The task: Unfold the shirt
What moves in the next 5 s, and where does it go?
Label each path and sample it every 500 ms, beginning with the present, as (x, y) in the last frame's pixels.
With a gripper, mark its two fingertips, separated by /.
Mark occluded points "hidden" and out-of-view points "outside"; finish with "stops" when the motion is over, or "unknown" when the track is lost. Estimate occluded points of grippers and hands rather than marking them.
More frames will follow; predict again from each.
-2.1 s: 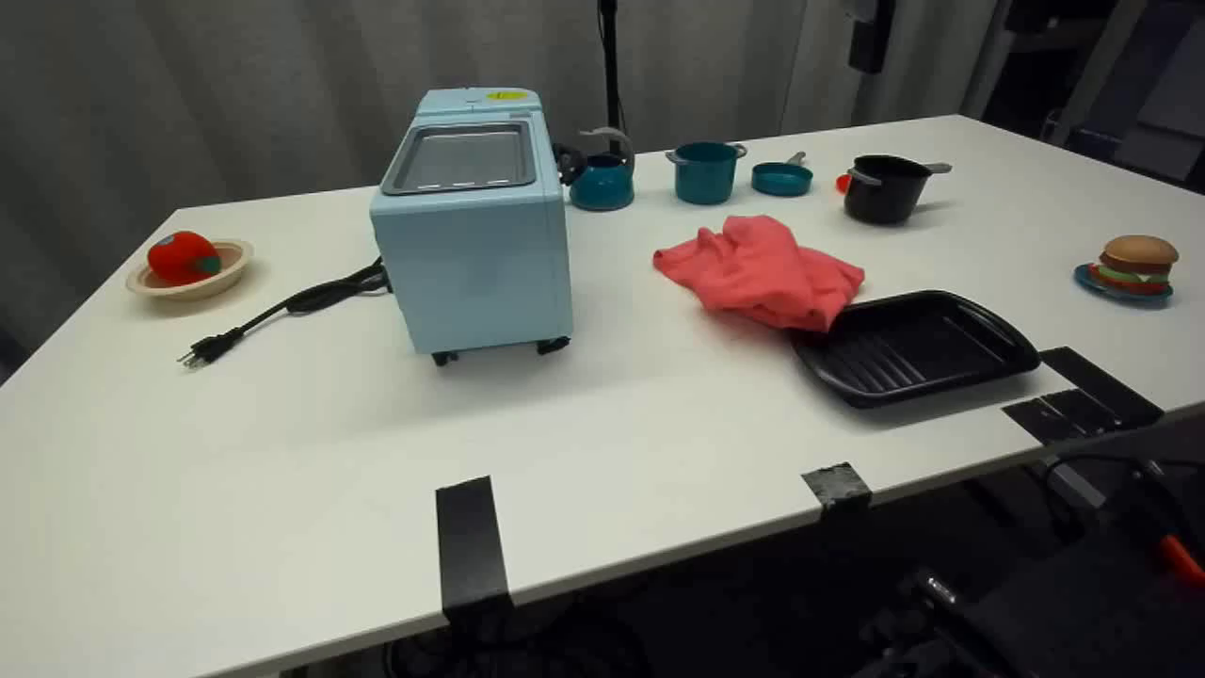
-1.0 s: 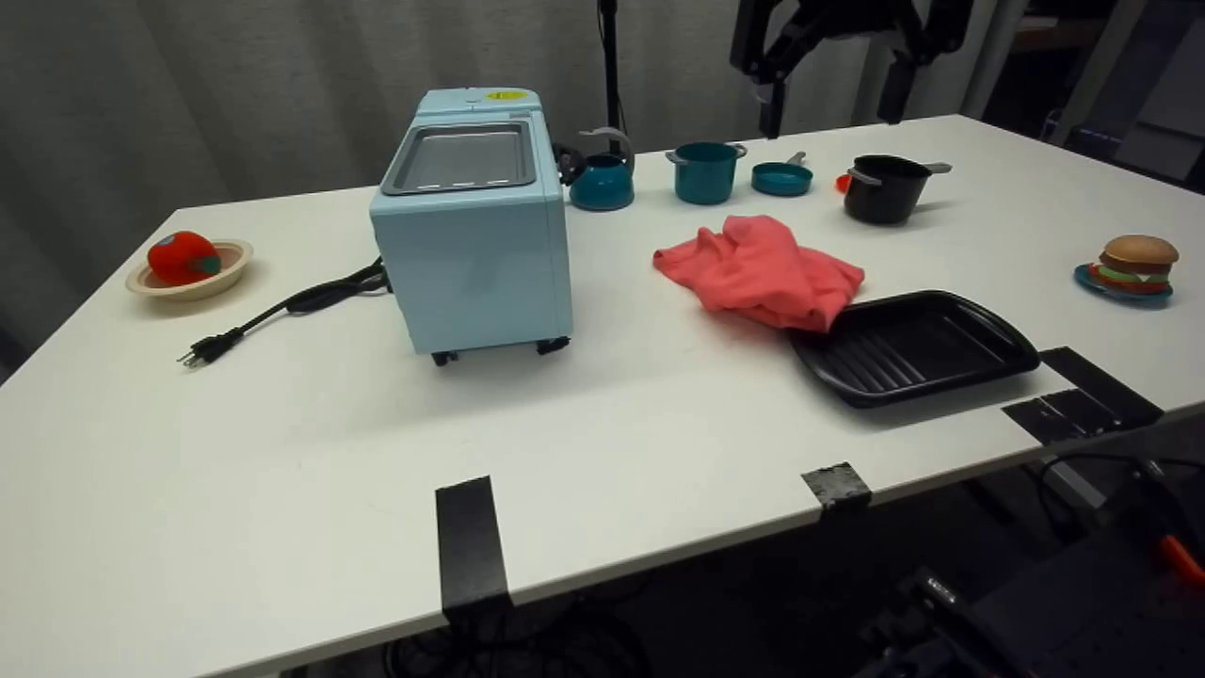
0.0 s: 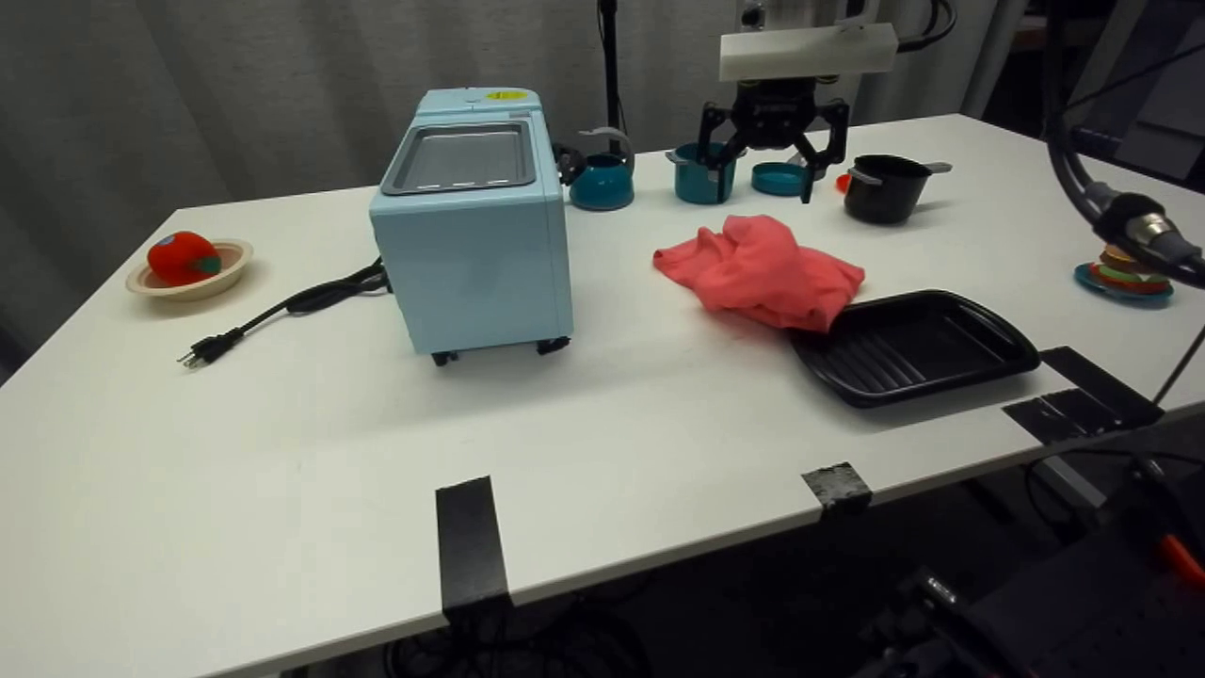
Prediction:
red shirt: (761, 275) (761, 275) (761, 275) (761, 275) (758, 272) (749, 256) (725, 267) (693, 318) (693, 318) (695, 316) (706, 307)
gripper: (802, 200)/(724, 201) (805, 186)/(732, 185) (801, 203)/(730, 201) (783, 251)/(719, 249) (760, 255)/(733, 254) (733, 209)/(725, 209) (688, 213)/(680, 213) (722, 272)/(683, 275) (756, 249)/(694, 257) (736, 295)/(673, 302) (757, 296)/(696, 300)

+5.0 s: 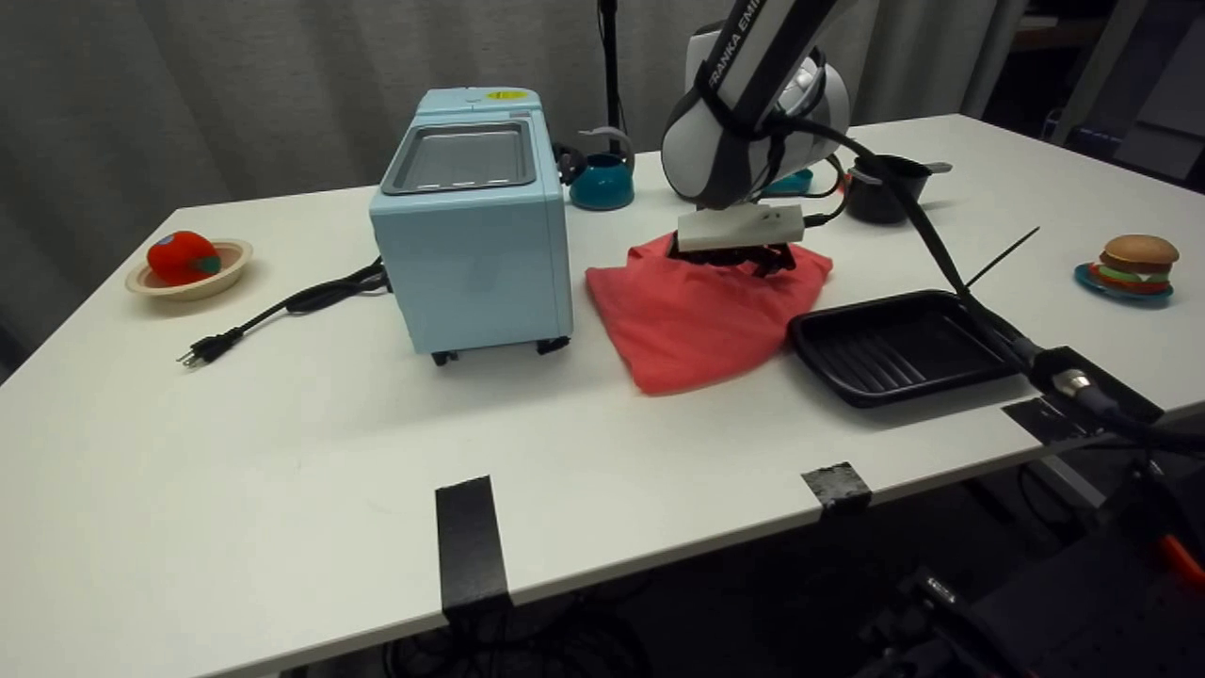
red shirt: (706, 307) (743, 273) (760, 259) (763, 256) (763, 256) (763, 256) (763, 256) (761, 252) (766, 249) (775, 257) (783, 283)
gripper: (757, 296)/(696, 300) (794, 269)/(737, 268) (807, 255)/(752, 253) (796, 205)/(741, 204) (765, 209)/(710, 206) (744, 229)/(697, 225) (726, 223)/(713, 222) (722, 184)/(721, 184) (774, 163)/(773, 163) (855, 229)/(854, 229) (926, 297)/(884, 311)

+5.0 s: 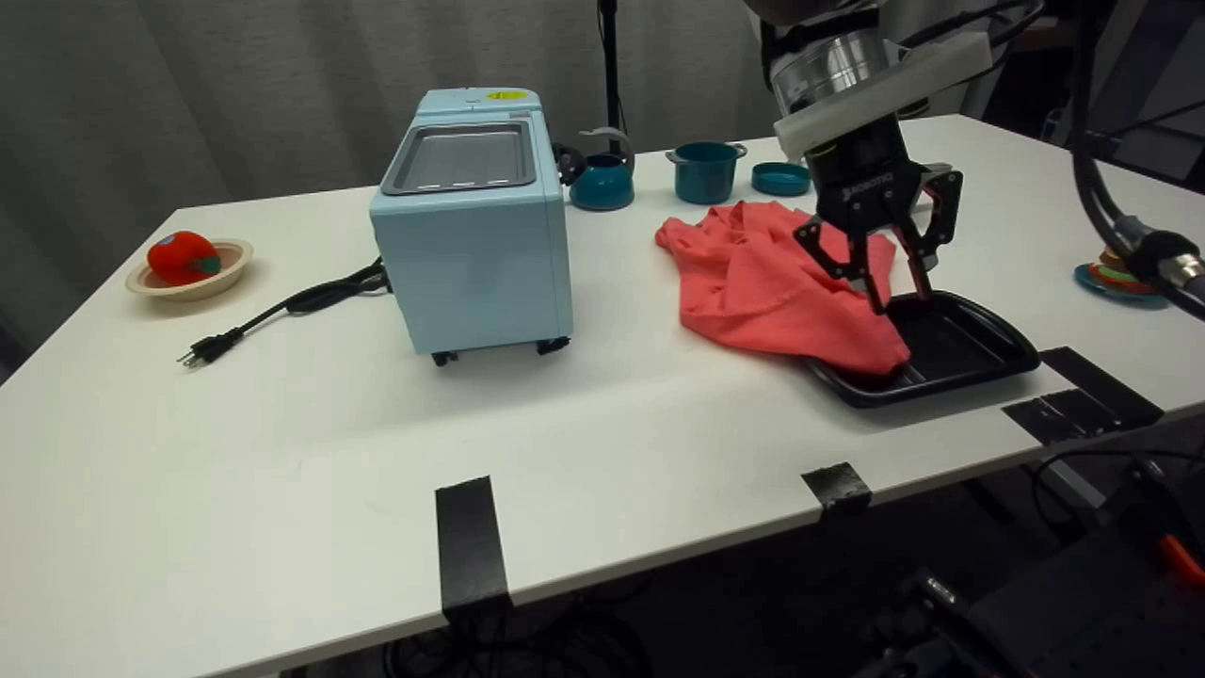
red shirt: (783, 283) (787, 284) (787, 284) (787, 284) (787, 284) (787, 283) (788, 282) (790, 280) (806, 279) (849, 287) (870, 296)
gripper: (926, 297)/(884, 311) (883, 255)/(795, 272) (805, 229)/(731, 229) (777, 238)/(718, 234) (772, 221)/(722, 216) (757, 218)/(734, 214) (753, 207)/(751, 207) (820, 185)/(819, 185) (981, 164)/(978, 165) (1133, 200)/(1130, 201) (1159, 210)/(1096, 235)

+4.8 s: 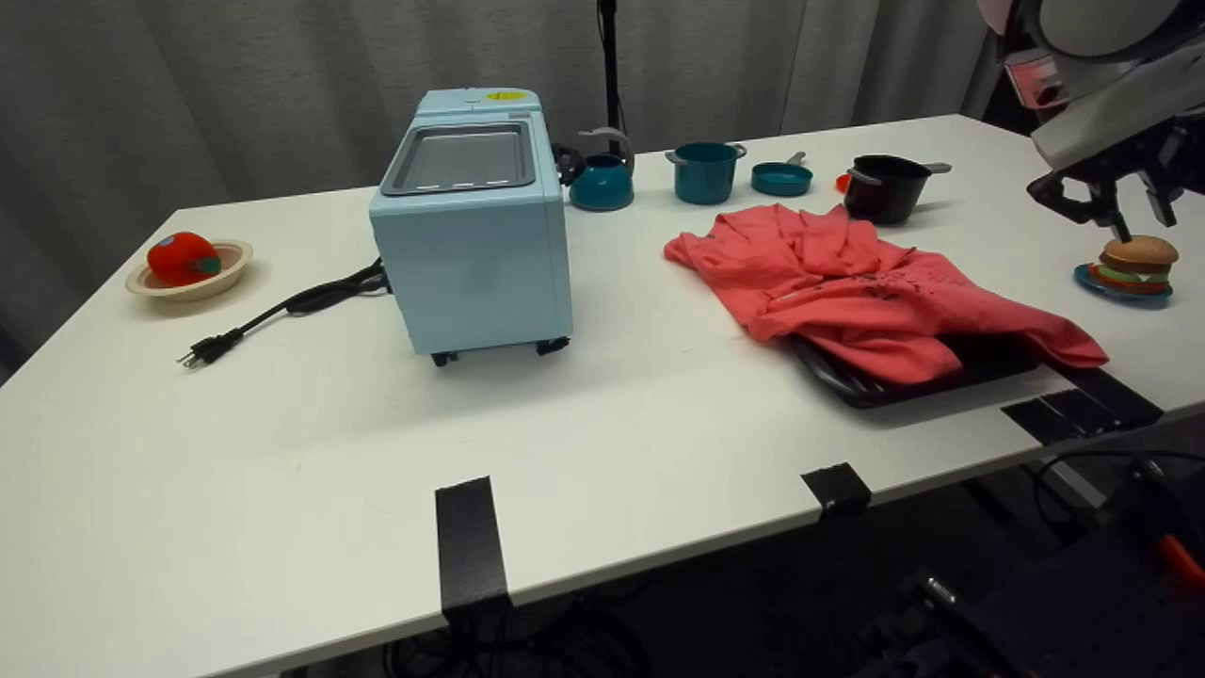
red shirt: (870, 296) (870, 296) (870, 296) (870, 296) (867, 295) (857, 293) (833, 286) (810, 279) stops
gripper: (1163, 219)/(1125, 234) (1127, 189)/(1030, 222) (970, 189)/(879, 193) (846, 229)/(775, 225) (794, 262)/(735, 257) (773, 274)/(719, 268) (739, 259)/(691, 251) (723, 245)/(678, 234) (740, 227)/(692, 220) (797, 157)/(738, 158) (871, 114)/(800, 120)

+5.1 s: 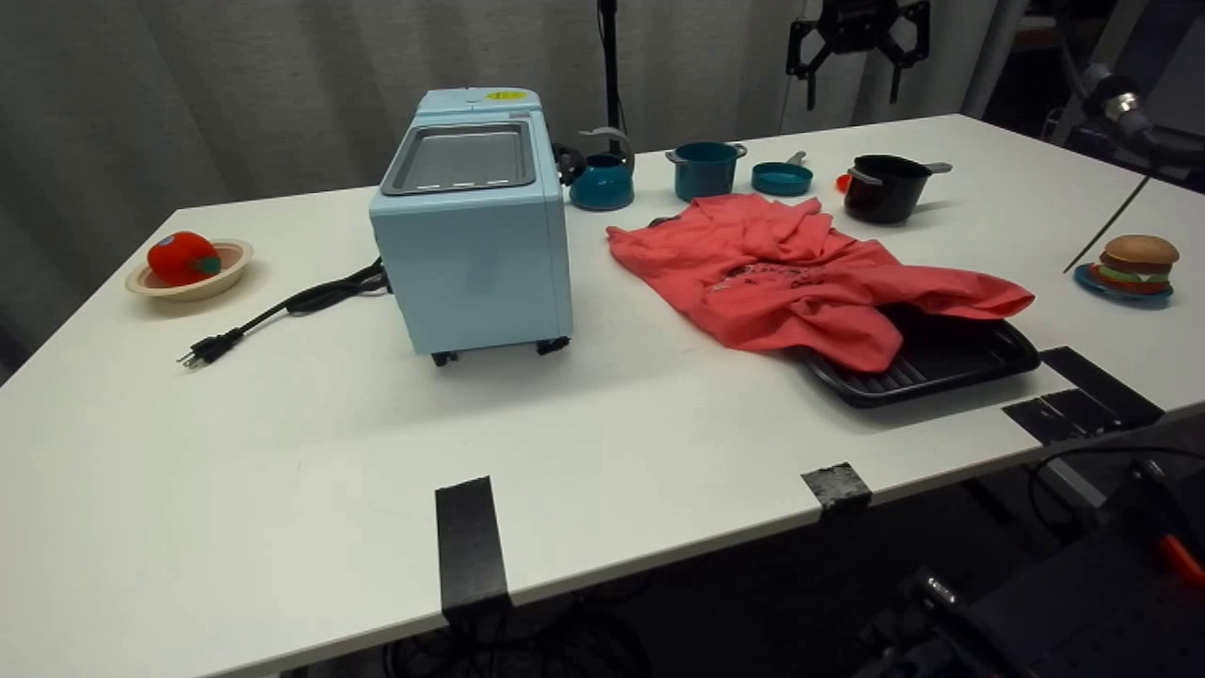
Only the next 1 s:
gripper: (891, 101)/(816, 108) (943, 54)/(859, 58) (963, 39)/(878, 38)

